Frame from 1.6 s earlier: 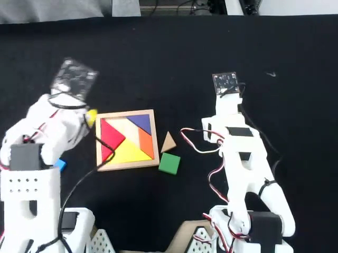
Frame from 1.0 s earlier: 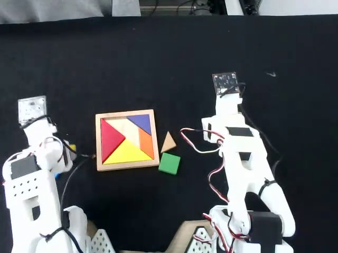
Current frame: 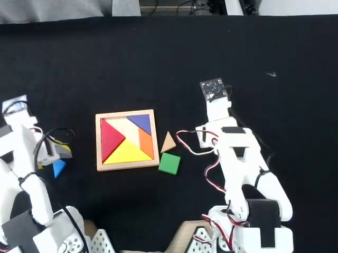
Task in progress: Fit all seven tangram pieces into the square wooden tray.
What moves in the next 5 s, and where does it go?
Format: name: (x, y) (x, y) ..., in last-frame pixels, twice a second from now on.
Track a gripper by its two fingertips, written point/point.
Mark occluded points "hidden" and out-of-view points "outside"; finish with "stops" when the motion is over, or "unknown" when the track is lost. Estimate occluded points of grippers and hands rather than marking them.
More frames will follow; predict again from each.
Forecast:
left gripper: (71, 157)/(41, 167) (70, 160)/(44, 169) (70, 162)/(47, 169) (70, 162)/(49, 168) (70, 162)/(50, 168) (70, 162)/(50, 168) (61, 164)/(51, 168) (49, 157)/(38, 160) (65, 159)/(53, 163) (72, 149)/(60, 152) (69, 139)/(57, 142)

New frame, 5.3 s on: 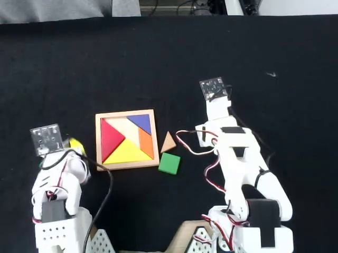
blue triangle piece: hidden hidden hidden hidden (29, 115) (32, 106) (35, 96) (39, 85) (39, 85) (39, 85) hidden
left gripper: (70, 139)/(59, 142) (70, 163)/(62, 166) (70, 163)/(62, 166) (70, 163)/(62, 166) (70, 163)/(62, 166) (65, 155)/(57, 157) (59, 145)/(49, 146) (53, 134)/(42, 135) (50, 103)/(36, 106) (46, 71)/(29, 77) (45, 75)/(34, 79)
right gripper: (212, 145)/(223, 143) (212, 151)/(222, 149) (211, 163)/(222, 160) (211, 165)/(222, 162) stops

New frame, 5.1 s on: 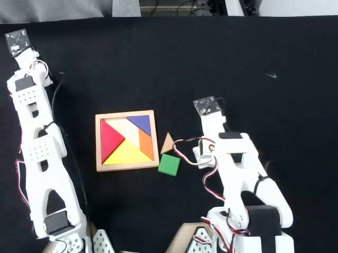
blue triangle piece: hidden hidden (40, 103) (41, 108) hidden hidden (44, 125) (44, 125) (44, 123) (44, 122) (44, 119)
left gripper: (45, 79)/(36, 82) (48, 90)/(39, 91) (53, 104)/(43, 101) (49, 106)/(39, 105) (49, 109)/(39, 108) (53, 115)/(40, 112) (49, 122)/(27, 126) (53, 122)/(33, 129) (55, 120)/(36, 128) (55, 118)/(37, 126) (53, 117)/(39, 123)

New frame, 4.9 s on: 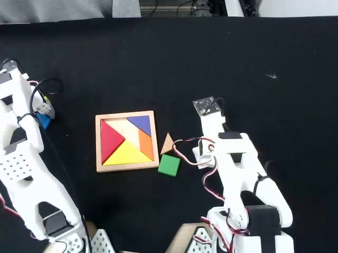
blue triangle piece: (43, 120) (47, 117) (58, 112) hidden hidden hidden hidden hidden hidden hidden hidden
left gripper: (53, 118)/(39, 124) (55, 116)/(41, 120) (67, 114)/(52, 112) (101, 113)/(92, 103) (89, 112)/(76, 106) (77, 111)/(59, 110) (70, 108)/(56, 108) (65, 106)/(53, 106) (64, 104)/(52, 105) (63, 112)/(55, 112) (63, 128)/(56, 128)

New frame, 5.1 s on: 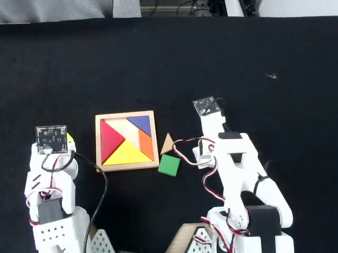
blue triangle piece: hidden hidden hidden hidden hidden hidden (196, 192) (213, 195) stops
left gripper: (63, 131)/(56, 131) (75, 153)/(68, 153) (77, 166)/(70, 166) stops

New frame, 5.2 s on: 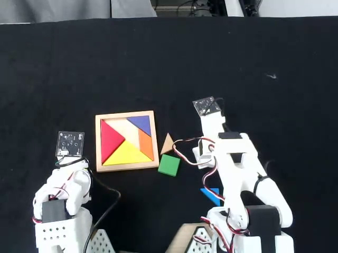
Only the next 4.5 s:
left gripper: (77, 166)/(70, 166) (77, 166)/(70, 166) (90, 168)/(83, 166) (79, 163)/(72, 163) (70, 161)/(63, 161) (70, 161)/(63, 161) (70, 161)/(63, 161) (67, 161)/(60, 162) (64, 161)/(57, 162) (56, 163)/(49, 165)
right gripper: (210, 167)/(220, 163) (210, 167)/(220, 163) (223, 170)/(232, 162) (225, 193)/(232, 183) (224, 200)/(227, 187) (222, 200)/(223, 187) (218, 196)/(219, 184) (212, 186)/(216, 176) (207, 177)/(213, 168) (203, 171)/(211, 163)

